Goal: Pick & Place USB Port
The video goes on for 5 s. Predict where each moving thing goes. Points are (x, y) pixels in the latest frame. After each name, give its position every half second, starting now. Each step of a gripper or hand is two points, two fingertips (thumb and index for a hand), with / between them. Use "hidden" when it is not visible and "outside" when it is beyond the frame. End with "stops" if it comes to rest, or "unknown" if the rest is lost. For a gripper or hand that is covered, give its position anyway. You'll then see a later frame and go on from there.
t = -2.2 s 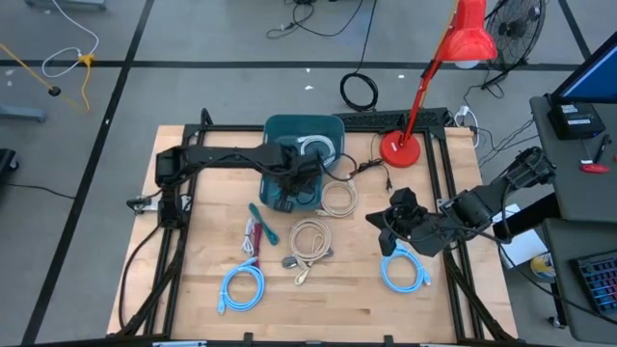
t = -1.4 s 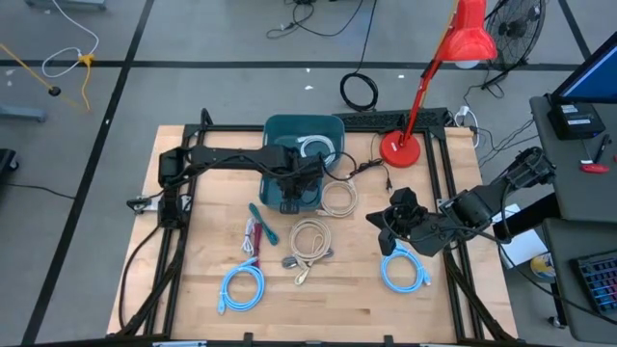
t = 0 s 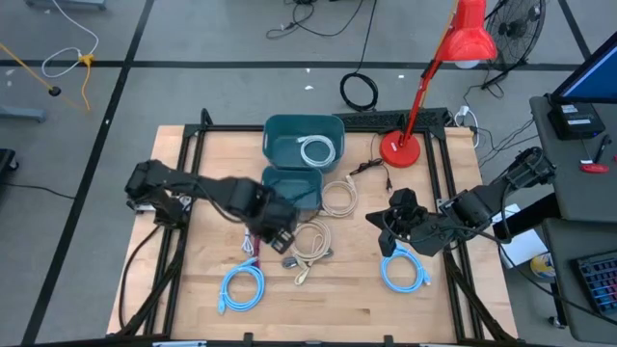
maroon cable bundle: (257, 243) (257, 243) (257, 243) (255, 244) (250, 244) (249, 216) (261, 179) (281, 182) (289, 184) stops
robot's left gripper: (265, 233)/(268, 236) (260, 245)/(264, 247) (255, 237)/(267, 244) (247, 242)/(257, 247) (256, 245)/(257, 246) (256, 200)/(256, 200) (274, 162)/(274, 163) (295, 179)/(295, 180) (296, 181)/(296, 181) (294, 176)/(294, 183) (304, 172)/(306, 180)

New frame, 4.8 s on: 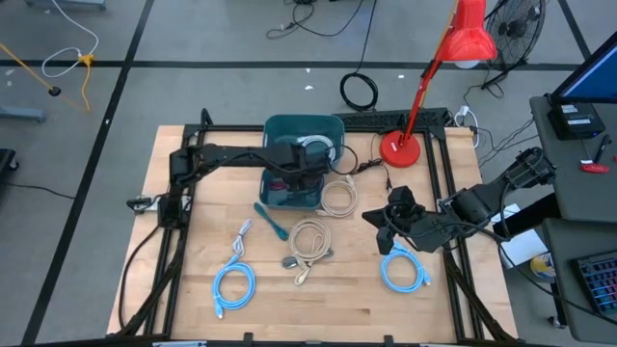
robot's left gripper: (297, 175)/(297, 183) (305, 188)/(308, 196) (269, 229)/(274, 236) (266, 241)/(274, 244) (270, 228)/(277, 230) (272, 222)/(280, 224) (274, 218)/(281, 221) (270, 222)/(270, 230) (271, 219)/(270, 227) (268, 218)/(264, 225) (263, 219)/(258, 225)

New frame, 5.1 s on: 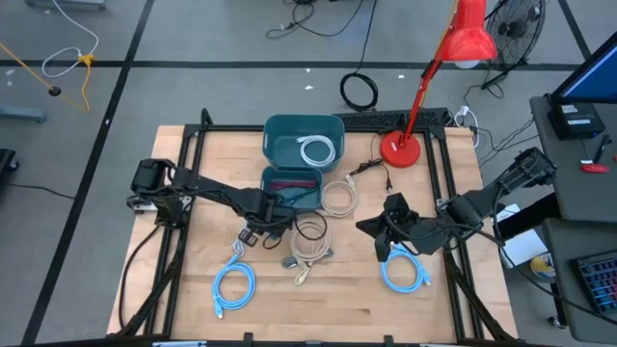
robot's left gripper: (265, 218)/(261, 225) (259, 221)/(256, 227) (272, 226)/(272, 227) (287, 180)/(287, 180) (295, 189)/(295, 190) (295, 187)/(295, 188) (294, 182)/(295, 189) (285, 172)/(290, 182) (248, 242)/(255, 251) (211, 273)/(222, 277) (208, 277)/(218, 281)

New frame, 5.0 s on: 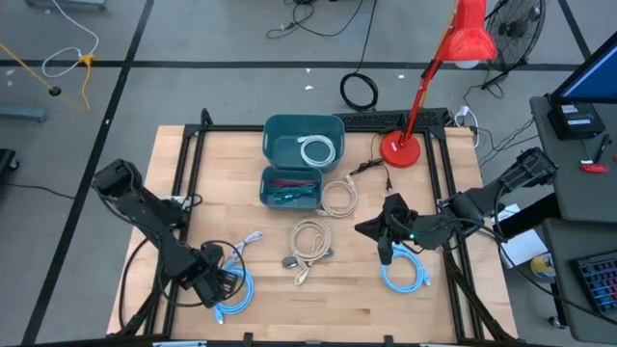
coiled blue cable: (231, 290) (229, 288) (234, 285) (247, 271) (274, 192) (286, 140) (288, 137) (290, 134) (294, 138) (290, 149) (286, 153)
human hand: outside outside outside outside outside outside outside (249, 336)/(253, 324) (260, 334)/(262, 321) stops
robot's left gripper: (208, 277)/(218, 281) (209, 277)/(219, 281) (218, 279)/(219, 280) (231, 259)/(232, 260) (258, 177)/(260, 178) (280, 134)/(281, 135) (293, 122)/(295, 123) (285, 117)/(286, 119) (294, 124)/(294, 126) (290, 135)/(290, 136) (285, 137)/(285, 142)
robot's right gripper: (355, 227)/(355, 227) (355, 228)/(355, 228) (355, 227)/(355, 227) (354, 226)/(354, 226) (352, 224)/(352, 224) (350, 210)/(350, 210) (350, 198)/(350, 198) stops

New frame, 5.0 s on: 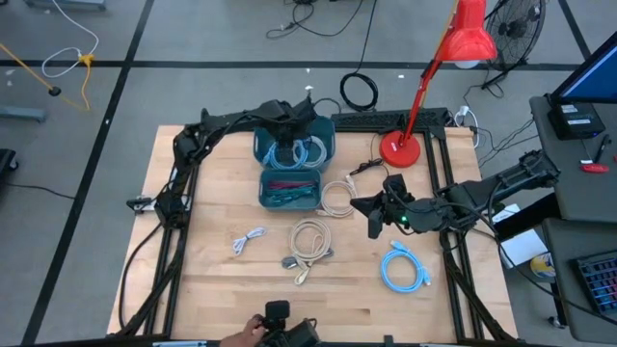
coiled cream cable: (337, 198) (337, 198) (337, 198) (337, 198) (337, 198) (339, 198) (355, 203) (357, 205) stops
robot's left gripper: (285, 137)/(285, 142) (292, 122)/(293, 132) (314, 149)/(317, 158) (305, 193)/(311, 203) (299, 212)/(307, 221) (284, 215)/(291, 226) (286, 212)/(293, 223) (288, 211)/(294, 222) (288, 210)/(295, 221) (288, 211)/(295, 222) (290, 208)/(293, 212)
robot's right gripper: (351, 200)/(351, 200) (351, 199)/(351, 199) (353, 196)/(354, 195) (344, 200)/(348, 191) (348, 218)/(350, 208) (354, 220)/(356, 214) (356, 221)/(356, 221) (350, 224)/(350, 223) (357, 233)/(360, 226) (361, 234)/(364, 224) (354, 229)/(355, 227)

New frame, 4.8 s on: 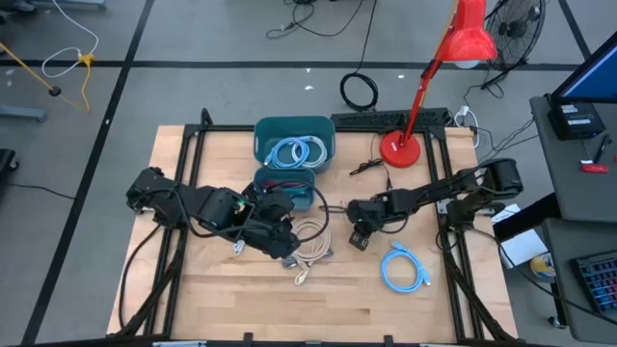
coiled cream cable: (361, 209) (363, 198) (366, 186) (388, 193) (411, 202) (404, 208) (394, 211) (373, 208) (356, 198) (350, 188) (345, 180)
robot's left gripper: (289, 209)/(294, 218) (286, 201)/(287, 201) (289, 179)/(289, 179) (333, 197)/(333, 197) (362, 169)/(359, 171) (371, 169)/(353, 178) (368, 192)/(349, 201) (368, 203)/(347, 212) (366, 185)/(359, 198) (351, 172)/(352, 180) (351, 167)/(351, 169)
robot's right gripper: (361, 231)/(362, 230) (342, 210)/(342, 209) (374, 193)/(372, 192) (414, 202)/(411, 201) (449, 233)/(446, 231) (437, 234)/(433, 232) (426, 234)/(422, 232) (402, 233)/(398, 232) (369, 219)/(367, 218) (361, 214)/(359, 212) (354, 208)/(352, 205)

